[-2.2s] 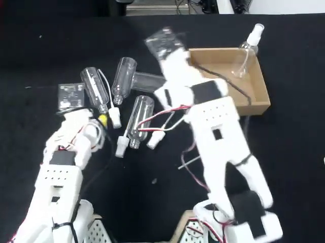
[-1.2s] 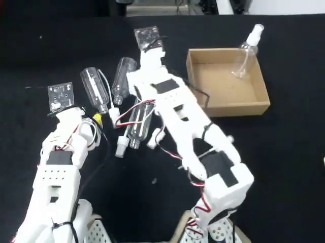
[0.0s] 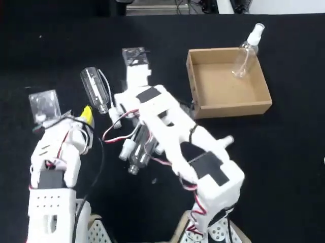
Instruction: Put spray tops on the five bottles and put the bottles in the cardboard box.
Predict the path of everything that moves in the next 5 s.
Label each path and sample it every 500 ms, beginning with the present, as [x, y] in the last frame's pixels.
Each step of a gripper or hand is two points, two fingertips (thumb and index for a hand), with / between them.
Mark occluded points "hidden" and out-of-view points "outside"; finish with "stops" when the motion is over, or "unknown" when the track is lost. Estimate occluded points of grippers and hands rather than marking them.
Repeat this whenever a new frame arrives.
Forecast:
clear plastic bottle: [129, 99] [129, 104] [129, 103] [135, 98] [220, 129] [284, 155] [296, 168] [295, 181] [296, 180] [290, 175] [282, 176]
right gripper: [121, 103]/[141, 100] [118, 105]/[139, 101] [119, 104]/[138, 98] [125, 98]/[144, 91] [210, 126]/[232, 125] [276, 148]/[295, 158] [288, 166]/[304, 169] [286, 188]/[301, 172] [295, 189]/[297, 168] [291, 184]/[289, 165] [276, 183]/[290, 169]

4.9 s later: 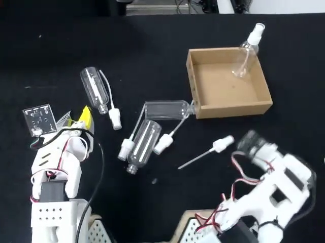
clear plastic bottle: [286, 176] [272, 174] [275, 171] [275, 169] [275, 160] [275, 148] [277, 129] [288, 135] [282, 137] stops
clear plastic bottle: [144, 146] [144, 146] [144, 146] [144, 146] [144, 146] [144, 146] [144, 146] [144, 146] [145, 146] [148, 147] [153, 149]
left gripper: [71, 111]/[87, 106] [71, 111]/[87, 106] [71, 111]/[87, 106] [71, 111]/[87, 106] [70, 111]/[87, 106] [70, 112]/[87, 107] [121, 137]/[135, 144] [132, 141]/[144, 151] [110, 138]/[124, 143] [117, 142]/[131, 147] [129, 148]/[141, 153]
right gripper: [280, 184]/[293, 168] [264, 180]/[282, 172] [267, 178]/[285, 169] [267, 176]/[285, 167] [266, 166]/[286, 160] [265, 152]/[286, 149] [266, 129]/[288, 129] [278, 134]/[300, 137] [272, 136]/[294, 138] stops

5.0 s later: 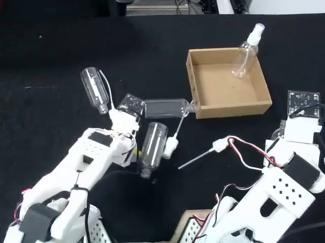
clear plastic bottle: [153, 149] [146, 148] stops
white spray top with tube: [136, 138] [126, 148] [109, 161] [104, 164] [104, 163] [104, 162] [104, 162] [104, 162] [103, 159] [101, 142] [101, 139]
left gripper: [129, 148]/[141, 153] [117, 155]/[127, 162] [88, 170]/[96, 185] [86, 161]/[100, 165] [87, 159]/[103, 154] [88, 161]/[103, 153] [85, 163]/[106, 159] [81, 171]/[117, 179] [75, 162]/[84, 168] [68, 140]/[80, 140] [73, 137]/[93, 123]

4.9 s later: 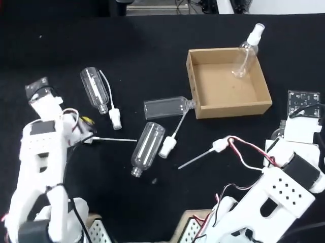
clear plastic bottle: [281, 137] [281, 137] [274, 134] [252, 126] [219, 117] [186, 108] [180, 106] stops
white spray top with tube: [102, 139] [101, 140] [93, 145] [109, 123] [140, 83] [171, 43] [182, 36] [187, 36] [184, 37] [181, 42] [182, 41]
left gripper: [73, 135]/[94, 123] [73, 145]/[91, 124] [75, 136]/[87, 127] [95, 106]/[108, 102] [129, 60]/[147, 59] [162, 15]/[185, 17] [174, 5]/[197, 7] [181, 3]/[203, 5] [178, 3]/[200, 6] [175, 6]/[197, 10] [176, 5]/[198, 9]
right gripper: [271, 137]/[294, 139] [271, 137]/[294, 139] [264, 133]/[287, 134] [241, 126]/[264, 125] [206, 115]/[232, 113] [171, 105]/[200, 101] [164, 103]/[193, 98] stops

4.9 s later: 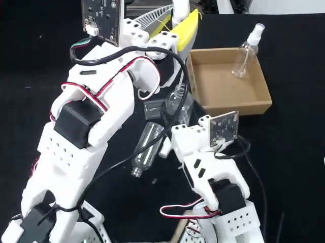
white spray top with tube: [181, 42] [183, 42] [181, 50] [177, 50] [176, 39] [176, 40] [176, 44] [177, 47] [179, 55] [181, 64] [183, 81]
left gripper: [175, 6]/[198, 9] [177, 6]/[200, 9] [173, 17]/[196, 20] [168, 17]/[192, 21] [164, 9]/[190, 14] [164, 10]/[190, 14] [164, 13]/[189, 18] [164, 17]/[189, 21] [168, 25]/[192, 31] [173, 35]/[196, 42] [178, 57]/[197, 64]

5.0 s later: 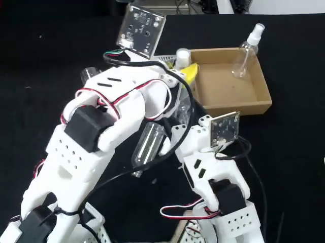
clear plastic bottle: [181, 106] [183, 105] [249, 71] [235, 61] [227, 67] [223, 67] [222, 66] [223, 66] [225, 67] stops
white spray top with tube: [183, 81] [184, 92] [257, 57] [240, 47] [230, 54] [224, 55] [223, 54] [224, 54] [229, 58] stops
left gripper: [178, 57]/[197, 64] [137, 56]/[199, 88] [81, 85]/[134, 94] [85, 103]/[135, 107] [86, 110]/[135, 109] stops
right gripper: [164, 103]/[193, 98] [167, 102]/[196, 98] [232, 58]/[261, 64] [223, 50]/[248, 54] [216, 57]/[238, 59] [212, 57]/[233, 59] [210, 56]/[233, 60] [209, 56]/[233, 60] [210, 56]/[234, 60] [212, 56]/[236, 59] [213, 56]/[239, 59]
human hand: outside outside outside outside [253, 230]/[251, 242] [242, 222]/[239, 238] [236, 228]/[236, 240] [232, 232]/[233, 240] [232, 227]/[232, 236] outside outside

